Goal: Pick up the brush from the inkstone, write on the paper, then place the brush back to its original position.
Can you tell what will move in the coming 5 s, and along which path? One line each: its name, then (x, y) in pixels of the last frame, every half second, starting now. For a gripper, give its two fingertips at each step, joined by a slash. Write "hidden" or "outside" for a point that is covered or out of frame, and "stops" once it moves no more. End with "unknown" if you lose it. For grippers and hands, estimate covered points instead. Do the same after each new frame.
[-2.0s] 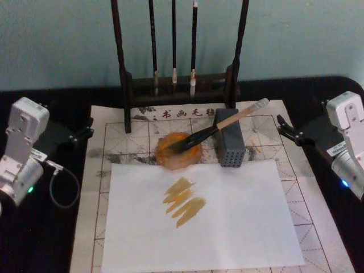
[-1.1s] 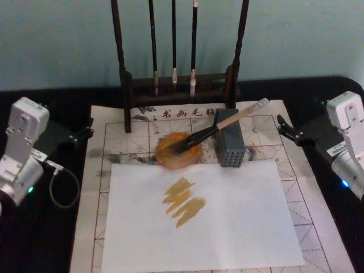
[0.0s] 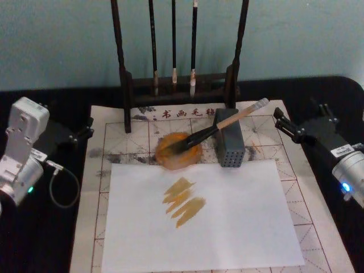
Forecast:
robot's right gripper: (278, 109)/(310, 99) (267, 109)/(292, 107) (259, 106)/(277, 111) (250, 103)/(264, 111) (246, 99)/(257, 109) (245, 98)/(255, 108) (245, 98)/(256, 109) (245, 99)/(256, 109) (245, 99)/(255, 108) (247, 100)/(253, 106) (250, 103)/(252, 105)

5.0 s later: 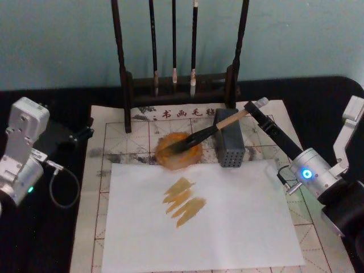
large calligraphy brush with wooden handle: (212, 130) (211, 126) (211, 121) (212, 117) (213, 125) (218, 140) (227, 157) (234, 171) (230, 175) (224, 179) (222, 179)
robot's right gripper: (250, 103)/(252, 105) (250, 103)/(252, 105) (253, 95)/(254, 97) (256, 88)/(257, 90) (255, 90)/(256, 92) (256, 102)/(257, 103) (263, 119)/(264, 118) (265, 129)/(266, 128) (258, 132)/(259, 131) (249, 136)/(251, 135) (248, 135)/(250, 134)

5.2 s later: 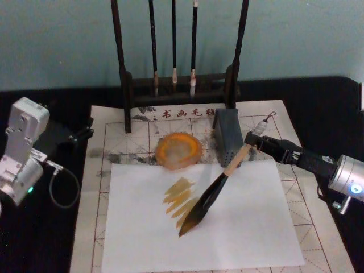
large calligraphy brush with wooden handle: (222, 179) (224, 180) (231, 176) (237, 171) (242, 166) (244, 156) (243, 149) (236, 137) (228, 130) (221, 128) (214, 126)
robot's right gripper: (249, 135)/(250, 134) (250, 137)/(252, 135) (257, 134)/(259, 133) (267, 130)/(269, 129) (272, 127)/(274, 127) (278, 116)/(280, 115) (278, 113)/(279, 113) (274, 100)/(275, 101) (266, 96)/(268, 98) (255, 96)/(257, 97) (251, 96)/(253, 98)

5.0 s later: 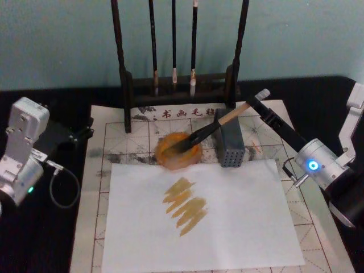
robot's right gripper: (251, 96)/(253, 98) (250, 97)/(252, 99) (249, 100)/(251, 102) (251, 103)/(253, 106) (250, 103)/(253, 105) (250, 103)/(253, 105) (247, 100)/(254, 106) (245, 98)/(257, 109) (245, 97)/(257, 108) (252, 101)/(266, 111) (254, 122)/(278, 118)

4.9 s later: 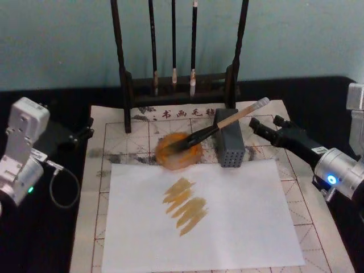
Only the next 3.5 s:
robot's right gripper: (253, 118)/(276, 117) (257, 123)/(285, 117) (261, 118)/(290, 114) stops

